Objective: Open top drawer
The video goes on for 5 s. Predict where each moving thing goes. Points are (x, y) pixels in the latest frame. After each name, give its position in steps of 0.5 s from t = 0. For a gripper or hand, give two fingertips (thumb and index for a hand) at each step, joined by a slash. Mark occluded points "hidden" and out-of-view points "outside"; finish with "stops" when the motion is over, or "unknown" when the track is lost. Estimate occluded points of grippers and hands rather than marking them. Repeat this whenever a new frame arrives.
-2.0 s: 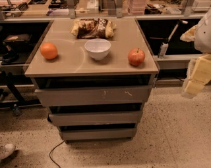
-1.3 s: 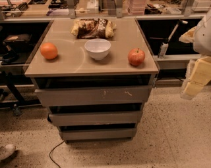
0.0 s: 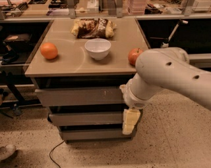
grey top drawer: (94, 80) (94, 80) (94, 80) (94, 80) (94, 80) (94, 80) (94, 83) (94, 88) (94, 93) stops
robot gripper: (120, 87)/(127, 133) (111, 88)/(117, 130) (104, 87)/(109, 126) (102, 84)/(106, 120) (102, 83)/(104, 118) (101, 86)/(105, 121) (101, 89)/(106, 124) (110, 95)/(119, 132) (119, 101)/(132, 140) (120, 101)/(135, 140) (121, 100)/(137, 140)
human hand: outside outside (2, 71)/(7, 80) (6, 71)/(10, 81) (8, 73)/(12, 83) (6, 85)/(9, 94) outside outside outside outside outside

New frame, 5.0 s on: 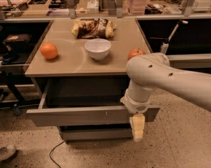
grey top drawer: (94, 94) (94, 95) (94, 95) (94, 97) (94, 102) (94, 109) (94, 113) stops
robot gripper: (121, 100)/(137, 140) (118, 102)/(133, 142) (116, 104)/(129, 143) (116, 107)/(131, 147) (122, 114)/(144, 155) (136, 123)/(163, 165) (143, 127)/(172, 167) (143, 130)/(173, 167) (139, 130)/(169, 167) (134, 130)/(164, 167) (128, 129)/(158, 167)

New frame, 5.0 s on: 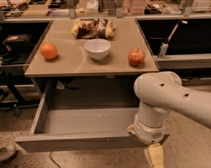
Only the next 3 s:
robot gripper: (128, 129)/(158, 167) (124, 122)/(155, 166) (120, 118)/(151, 164) (118, 120)/(145, 163) (120, 124)/(144, 166) (122, 128)/(146, 167) (123, 128)/(147, 167)

